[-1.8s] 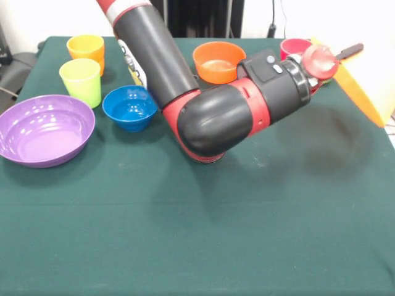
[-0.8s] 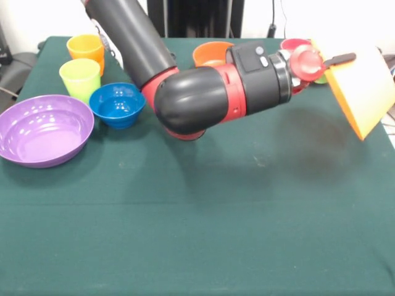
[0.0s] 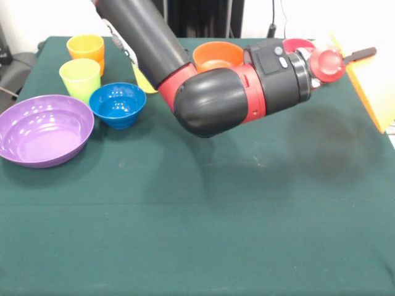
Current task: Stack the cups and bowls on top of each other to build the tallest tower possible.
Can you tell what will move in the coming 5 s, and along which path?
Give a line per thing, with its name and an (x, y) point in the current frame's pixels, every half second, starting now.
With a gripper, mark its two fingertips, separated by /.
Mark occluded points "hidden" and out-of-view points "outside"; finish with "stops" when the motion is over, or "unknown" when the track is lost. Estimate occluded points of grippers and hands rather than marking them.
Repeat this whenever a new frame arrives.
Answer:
large orange bowl: (373, 80) (372, 91) (366, 99) (365, 103) (362, 102) (351, 104) (335, 105) (328, 105) (329, 116) (322, 118) (318, 123)
robot gripper: (376, 51)/(364, 76) (377, 68)/(365, 92) (372, 89)/(360, 111) (373, 102)/(359, 123) (371, 101)/(358, 122) (366, 104)/(352, 122) (364, 112)/(346, 122) (359, 114)/(341, 123) (353, 120)/(337, 129) (346, 128)/(329, 137) (341, 143)/(322, 149)

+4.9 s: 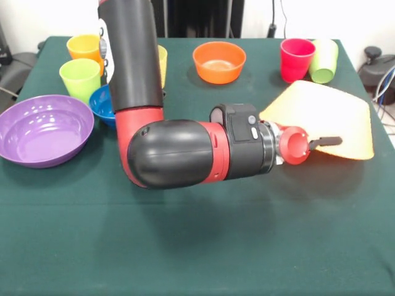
large orange bowl: (318, 121) (317, 129) (314, 134) (308, 150) (298, 169) (284, 192) (269, 208) (246, 212) (237, 217) (235, 219) (239, 219)
robot gripper: (342, 141)/(323, 147) (338, 153)/(319, 158) (335, 157)/(313, 161) (329, 176)/(297, 180) (317, 203)/(279, 205) (295, 239)/(258, 238) (266, 264)/(231, 260) (227, 259)/(195, 254) (177, 244)/(141, 240) (160, 223)/(123, 221) (184, 193)/(147, 192)

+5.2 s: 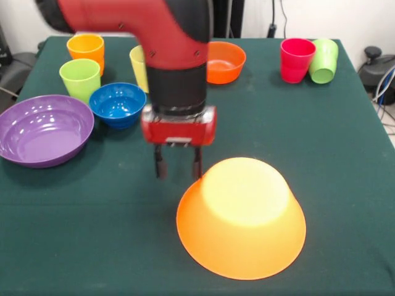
large orange bowl: (241, 219) (241, 219) (241, 219) (241, 219) (241, 219) (241, 219) (241, 219) (241, 219) (241, 219) (242, 219) (265, 220)
robot gripper: (197, 179)/(162, 178) (215, 129)/(178, 128) (220, 122)/(181, 120) (248, 126)/(206, 125) (301, 147)/(256, 145) (268, 162)/(223, 158) (225, 172)/(183, 166) (207, 184)/(168, 178) (176, 190)/(139, 184) (176, 201)/(141, 194) (203, 205)/(168, 200)

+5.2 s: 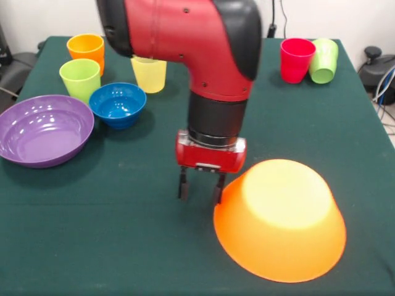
large orange bowl: (280, 221) (303, 223) (322, 227) (330, 229) stops
robot gripper: (217, 204)/(183, 200) (237, 204)/(203, 200) (255, 205)/(222, 201) (255, 192)/(222, 188) (231, 164)/(197, 158) (187, 143)/(151, 136) (126, 142)/(90, 133) (90, 148)/(57, 137) (100, 156)/(68, 147) (106, 164)/(73, 158) (91, 169)/(58, 162)

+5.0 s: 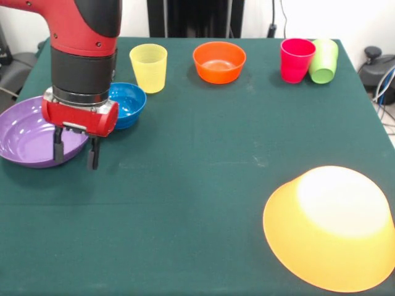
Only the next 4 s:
purple bowl: (45, 131) (45, 131) (45, 131) (40, 125) (34, 120) (27, 116) (24, 115) (17, 116) (14, 108)
robot gripper: (92, 169)/(59, 162) (84, 166)/(51, 158) (79, 163)/(46, 155) (68, 153)/(35, 145) (56, 144)/(25, 134) (66, 139)/(37, 130) (73, 135)/(57, 128) (65, 134)/(52, 126) (61, 116)/(48, 107)

